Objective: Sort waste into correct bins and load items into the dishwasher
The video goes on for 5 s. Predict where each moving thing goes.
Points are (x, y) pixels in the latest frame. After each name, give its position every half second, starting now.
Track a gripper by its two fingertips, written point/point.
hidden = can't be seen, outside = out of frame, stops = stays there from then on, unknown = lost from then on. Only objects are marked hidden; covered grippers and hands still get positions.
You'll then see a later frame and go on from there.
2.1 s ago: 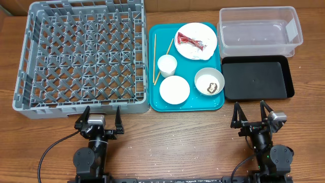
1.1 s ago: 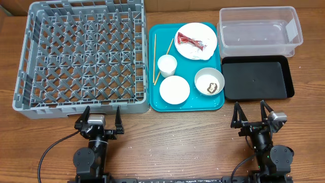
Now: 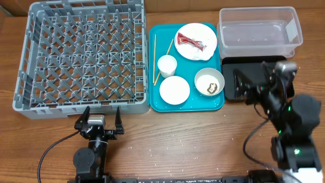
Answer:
red wrapper: (191, 42) (191, 42) (191, 42) (193, 38) hidden hidden hidden (265, 36) (265, 37) (265, 37) hidden
crumpled white napkin: (197, 46) (197, 46) (197, 46) (195, 45) (208, 40) (230, 35) (252, 29) (241, 36) hidden (241, 35) (241, 35)
robot's right gripper: (234, 67)/(261, 62) (191, 31)/(215, 27) (184, 39)/(205, 42) (194, 45)/(202, 47) (197, 41)/(197, 41) (213, 19)/(213, 19) (263, 19)/(263, 19) outside/(256, 17) (188, 15)/(209, 12) (187, 35)/(204, 32) (194, 41)/(203, 39)

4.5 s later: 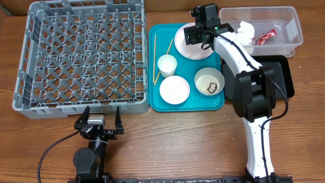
robot's right gripper: (187, 35)/(204, 32) (194, 41)/(203, 39) (201, 38)/(201, 38) (249, 2)/(249, 2) (247, 12)/(263, 20) (236, 9)/(257, 22) (200, 45)/(222, 50) (192, 69)/(206, 72) (193, 79)/(201, 80) (195, 81)/(197, 81) (196, 77)/(196, 77)

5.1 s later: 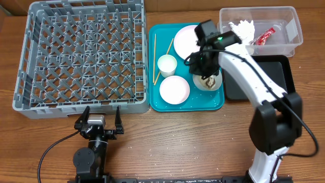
grey bowl: (207, 77) (222, 73) (237, 69) (247, 65) (251, 65) (253, 66) (255, 60) (255, 58) (251, 58) (215, 59) (207, 63)
white rice: (206, 80) (223, 81) (239, 83) (248, 83) stops
brown food scrap: (210, 82) (227, 82) (245, 81) (254, 81) (254, 81) (254, 81) (254, 81) (254, 81) (254, 81) (254, 81) hidden
robot's right gripper: (196, 72)/(196, 72) (242, 55)/(242, 55) (247, 62)/(247, 62) (254, 56)/(254, 56) (257, 56)/(257, 56) (262, 57)/(262, 57) (264, 53)/(264, 53) (264, 51)/(264, 51) (263, 50)/(263, 50) (221, 48)/(221, 48) (203, 71)/(203, 71)

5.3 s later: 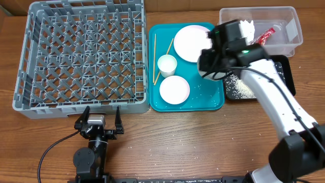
grey bowl: (212, 67) (208, 77) stops
white cup: (167, 66) (167, 66) (167, 66) (168, 66) (175, 57) (186, 37) (185, 36) (182, 33) (172, 41) (156, 52) (150, 55)
robot's left gripper: (89, 107)/(117, 108) (89, 107)/(117, 108) (89, 107)/(117, 108) (89, 107)/(117, 108) (88, 106)/(116, 106) (92, 86)/(119, 87) (144, 63)/(145, 46) (150, 63)/(148, 52) (150, 63)/(148, 53) (152, 63)/(150, 54) (152, 63)/(150, 55)
robot's right gripper: (201, 63)/(201, 63) (195, 78)/(198, 78) (179, 55)/(190, 57) (175, 66)/(179, 66) (178, 71)/(178, 71) (199, 35)/(199, 35) (195, 39)/(195, 39) (190, 37)/(190, 37) (177, 44)/(177, 44) (160, 55)/(160, 55) (153, 60)/(153, 60)

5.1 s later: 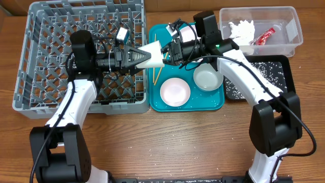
white cup: (149, 55) (144, 52) (132, 37) (131, 35) (130, 45) (130, 64) (130, 83) (130, 87) stops
robot's left gripper: (152, 62)/(150, 56) (149, 60)/(147, 55) (133, 45)/(132, 41) (124, 35)/(127, 25) (121, 70)/(137, 65) (121, 88)/(136, 86) (120, 91)/(138, 88) (118, 77)/(138, 74) (123, 65)/(142, 62) (123, 64)/(143, 60) (126, 64)/(148, 59)
robot's right gripper: (153, 59)/(153, 59) (155, 56)/(159, 60) (175, 55)/(182, 61) (177, 58)/(194, 62) (185, 59)/(205, 62) (186, 62)/(207, 65) (187, 63)/(208, 66) (182, 74)/(203, 78) (186, 88)/(198, 93) (187, 97)/(189, 98) (187, 98)/(187, 98)

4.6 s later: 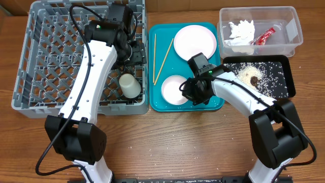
small pinkish-white bowl: (176, 90) (175, 89) (174, 88) (174, 88) (174, 88) (177, 84) (167, 66) (134, 29) (115, 10) (116, 16) (119, 22)
robot's left gripper: (124, 64)/(143, 60) (127, 64)/(149, 59) (137, 61)/(158, 57) (155, 63)/(175, 65) (164, 75)/(175, 79) (169, 81)/(169, 81) (154, 58)/(154, 58) (121, 41)/(121, 41) (102, 10)/(102, 10) (105, 15)/(105, 15) (110, 21)/(110, 21)
robot's right gripper: (188, 98)/(188, 98) (188, 98)/(188, 98) (184, 96)/(190, 98) (219, 59)/(233, 67) (221, 63)/(237, 71) (245, 58)/(262, 69) outside stops

